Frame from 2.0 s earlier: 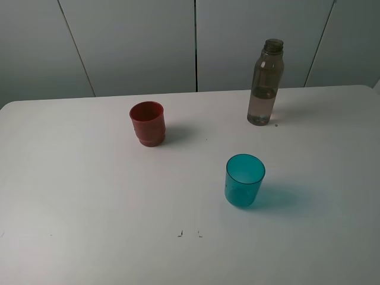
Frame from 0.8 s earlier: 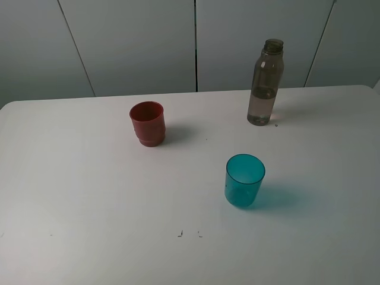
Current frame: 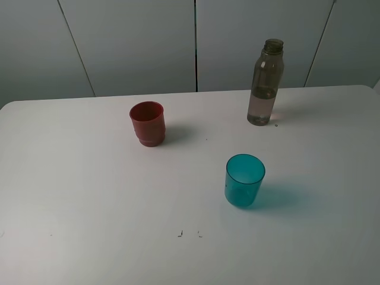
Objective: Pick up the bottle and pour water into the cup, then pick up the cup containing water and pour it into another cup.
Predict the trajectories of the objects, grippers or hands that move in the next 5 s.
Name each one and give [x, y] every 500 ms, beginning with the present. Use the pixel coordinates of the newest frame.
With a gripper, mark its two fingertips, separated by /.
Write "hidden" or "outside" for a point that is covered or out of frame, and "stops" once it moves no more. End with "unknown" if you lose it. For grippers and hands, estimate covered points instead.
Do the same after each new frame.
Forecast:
black robot gripper: outside outside outside outside outside [291, 116]/[293, 113] [263, 121]/[265, 118] [252, 119]/[257, 115] [249, 113]/[266, 107] [246, 103]/[270, 92] [244, 97]/[268, 87]

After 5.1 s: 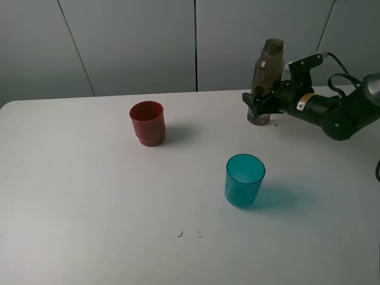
smoky transparent bottle: [265, 84] [265, 84] [265, 84] [264, 84] [263, 84] [267, 84] [280, 92] [286, 110] [284, 117] [282, 123] [279, 127]
black robot gripper: [243, 96]/[267, 86] [240, 94]/[264, 84] [240, 91]/[264, 82] [240, 90]/[263, 82] [242, 89]/[262, 82] [246, 90]/[266, 81] [257, 102]/[279, 89] [262, 124]/[285, 104] [264, 128]/[285, 102] [264, 133]/[277, 104] [266, 139]/[271, 106]

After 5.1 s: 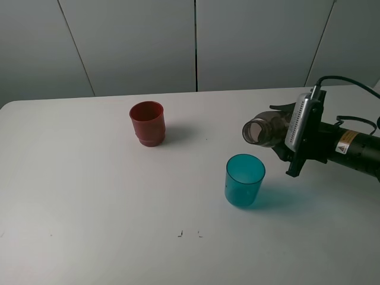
black robot gripper: [266, 141]/[270, 107] [267, 141]/[269, 107] [268, 141]/[269, 107] [270, 139]/[270, 106] [272, 137]/[272, 106] [273, 136]/[274, 105] [273, 134]/[275, 105] [273, 132]/[273, 105] [272, 130]/[272, 104] stops

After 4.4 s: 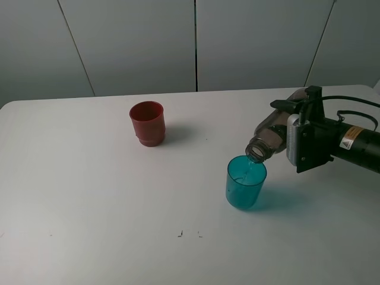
smoky transparent bottle: [282, 124] [281, 124] [281, 125] [284, 114] [284, 113] [284, 112] [284, 111] [284, 111] [284, 111] [283, 113] [283, 108]
black robot gripper: [271, 128]/[271, 104] [270, 128]/[270, 104] [270, 128]/[269, 105] [274, 116]/[272, 91] [274, 116]/[272, 90] [274, 116]/[271, 90] [274, 116]/[271, 90] [275, 116]/[270, 90] [274, 117]/[270, 90] [270, 119]/[269, 90] [267, 120]/[274, 86]

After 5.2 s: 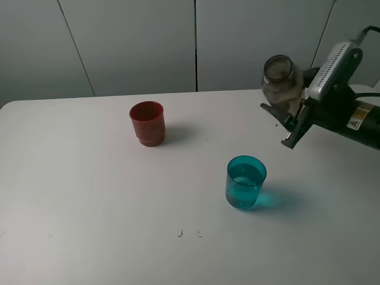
smoky transparent bottle: [284, 90] [290, 49] [265, 62] [258, 72] [254, 77] [254, 78] [255, 78] stops
black robot gripper: [261, 106]/[291, 74] [260, 59]/[287, 48] [243, 70]/[264, 62] [238, 79]/[258, 72] [235, 84]/[255, 77] [235, 86]/[257, 78] [235, 89]/[259, 79] [235, 91]/[261, 80] [239, 102]/[267, 89] [250, 115]/[281, 99] [268, 131]/[302, 112]

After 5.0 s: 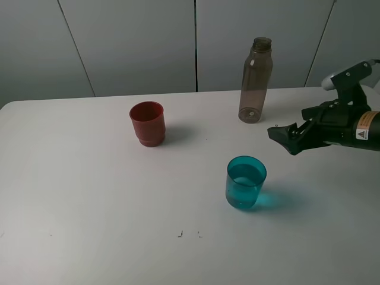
black robot gripper: [268, 131]/[302, 112] [276, 153]/[312, 134] [280, 181]/[315, 159] [285, 183]/[324, 161] [280, 193]/[321, 166] [274, 199]/[314, 168] [264, 199]/[303, 168] [253, 201]/[290, 169] [246, 202]/[282, 168] [238, 205]/[272, 170] [230, 206]/[264, 172]

